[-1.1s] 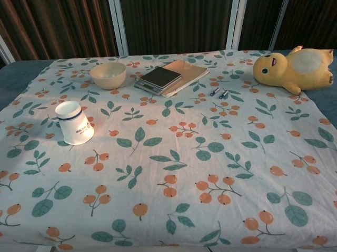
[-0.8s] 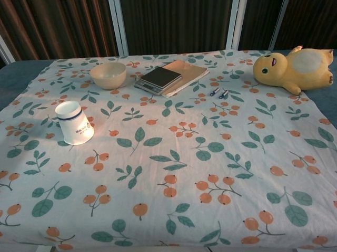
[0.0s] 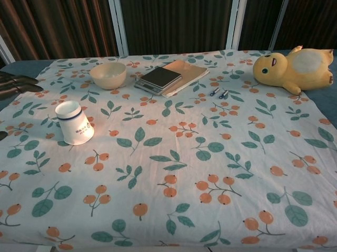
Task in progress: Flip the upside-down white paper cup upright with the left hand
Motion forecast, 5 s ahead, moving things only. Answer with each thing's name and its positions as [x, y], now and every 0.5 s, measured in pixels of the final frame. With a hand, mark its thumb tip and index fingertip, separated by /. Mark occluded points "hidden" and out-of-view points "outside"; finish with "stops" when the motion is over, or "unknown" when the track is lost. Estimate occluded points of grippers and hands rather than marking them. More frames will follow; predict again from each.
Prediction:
white paper cup: [74, 123] [74, 123] [74, 123] [74, 123] [78, 120] [87, 122] [95, 133] [96, 135] [96, 135] [96, 135] [93, 136]
five-fingered robot hand: [7, 134]/[43, 89] [66, 138]/[101, 104] [67, 138]/[103, 113] [65, 133]/[102, 112] [70, 128]/[96, 111] [80, 127]/[99, 110] [88, 134]/[102, 115] [80, 141]/[102, 110] [90, 149]/[118, 114] [96, 153]/[125, 120] [96, 152]/[122, 120]

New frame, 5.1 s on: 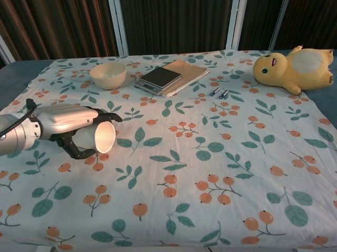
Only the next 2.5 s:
white paper cup: [92, 136] [98, 128] [107, 112] [99, 112] [97, 116] [95, 121]
five-fingered robot hand: [95, 151]/[122, 120] [103, 139]/[126, 109] [113, 109]/[121, 81] [101, 106]/[102, 78] [100, 114]/[101, 85] [82, 99]/[86, 66]

